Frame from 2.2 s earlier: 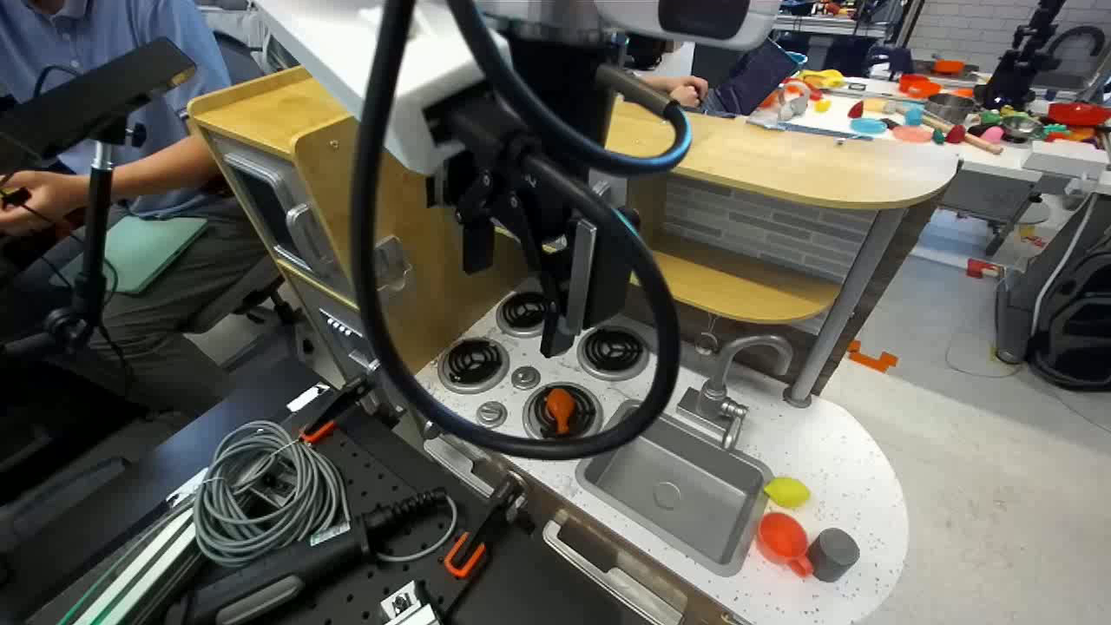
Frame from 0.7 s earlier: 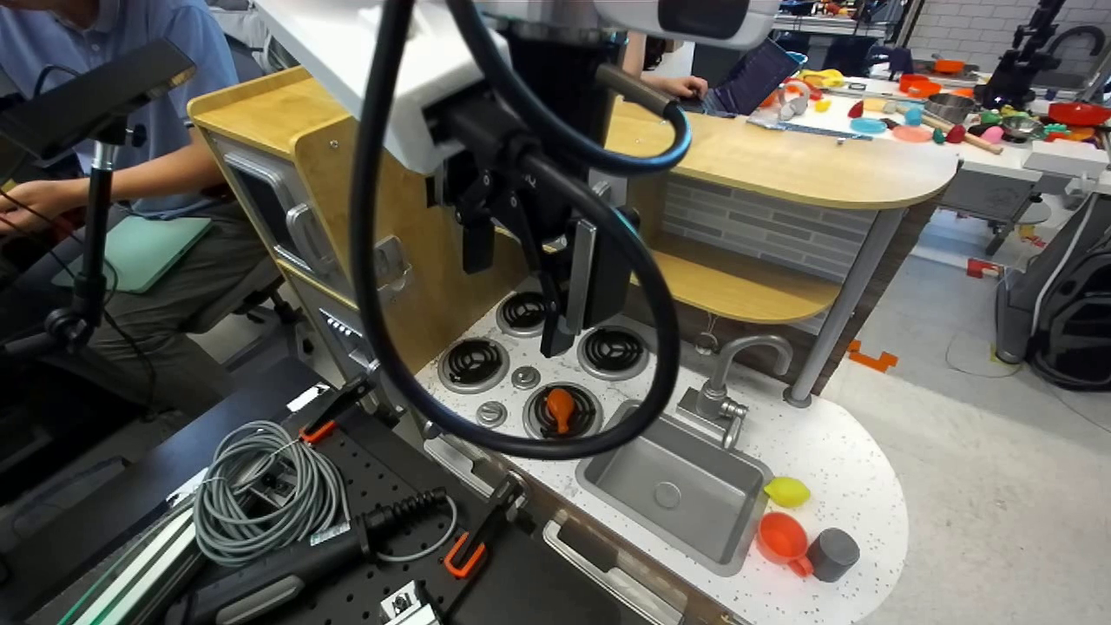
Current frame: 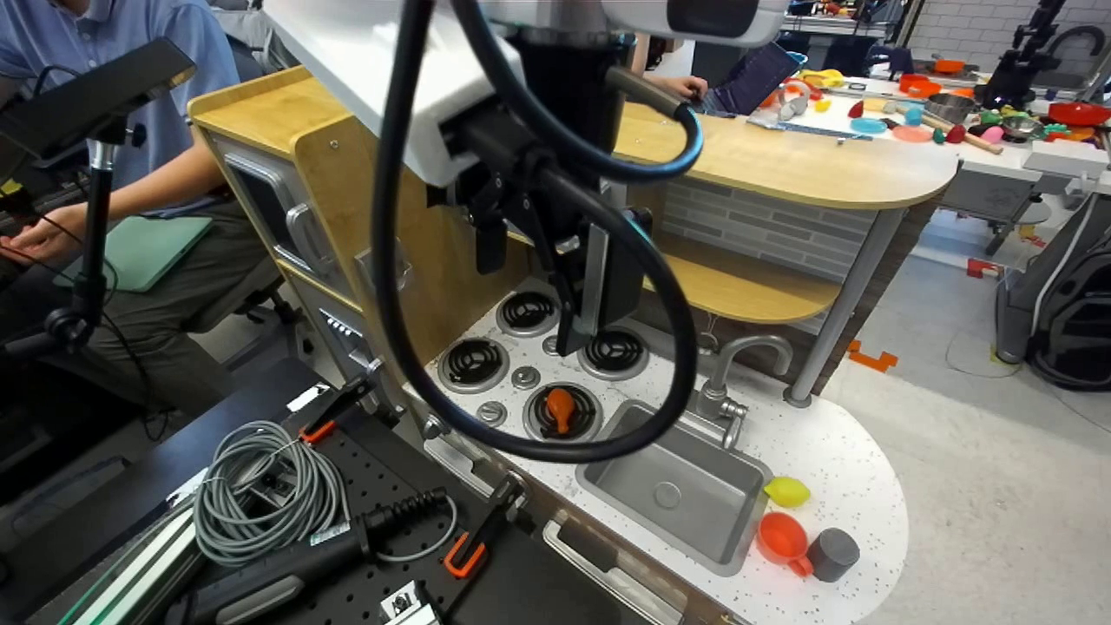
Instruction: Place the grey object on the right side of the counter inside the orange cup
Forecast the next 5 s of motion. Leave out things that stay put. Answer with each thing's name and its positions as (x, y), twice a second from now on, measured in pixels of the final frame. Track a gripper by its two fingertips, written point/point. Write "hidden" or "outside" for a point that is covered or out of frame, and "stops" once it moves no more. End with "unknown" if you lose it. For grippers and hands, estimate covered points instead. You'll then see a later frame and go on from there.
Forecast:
gripper: (568, 345)/(495, 272) (688, 422)/(595, 351) (777, 606)/(678, 519) outside/(777, 603) outside outside/(855, 582) (930, 623)/(846, 551) (900, 593)/(824, 529) (880, 587)/(808, 528) (869, 569)/(798, 516) (876, 567)/(808, 516)

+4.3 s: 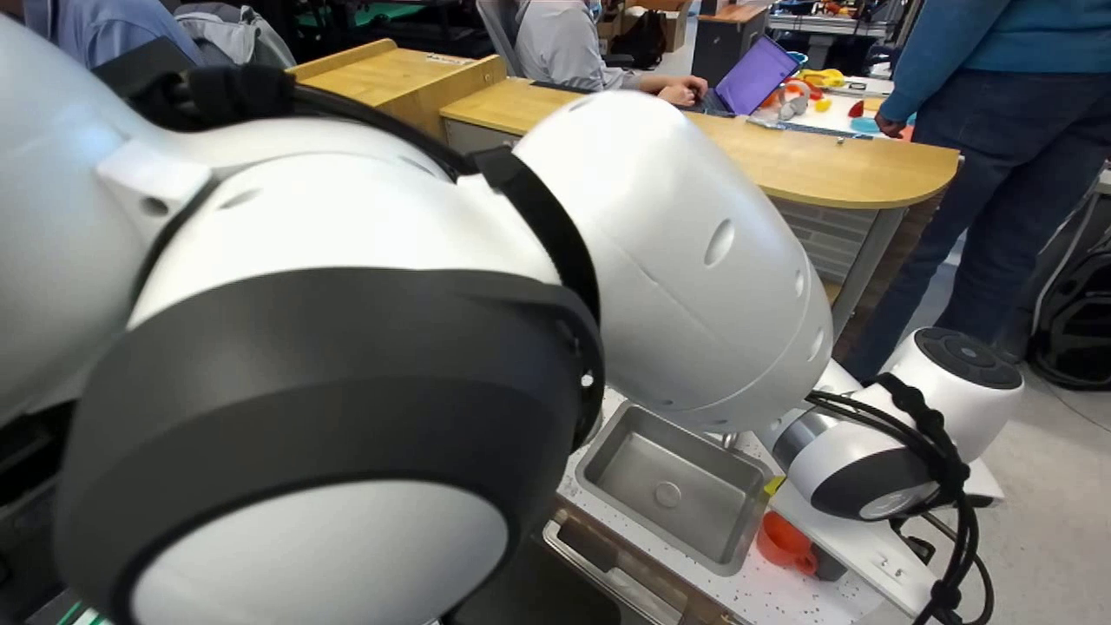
grey cylinder: (831, 554) (832, 555) (833, 555) (852, 558) (866, 545) (821, 527) (773, 521) (774, 516) (785, 537) stops
gripper: (867, 576)/(797, 522) (877, 564)/(806, 512) (859, 564)/(817, 531) (882, 568)/(852, 545) (906, 554)/(872, 530) (848, 529)/(817, 505) (790, 528)/(763, 507) (793, 521)/(765, 500) (807, 541)/(779, 519) stops

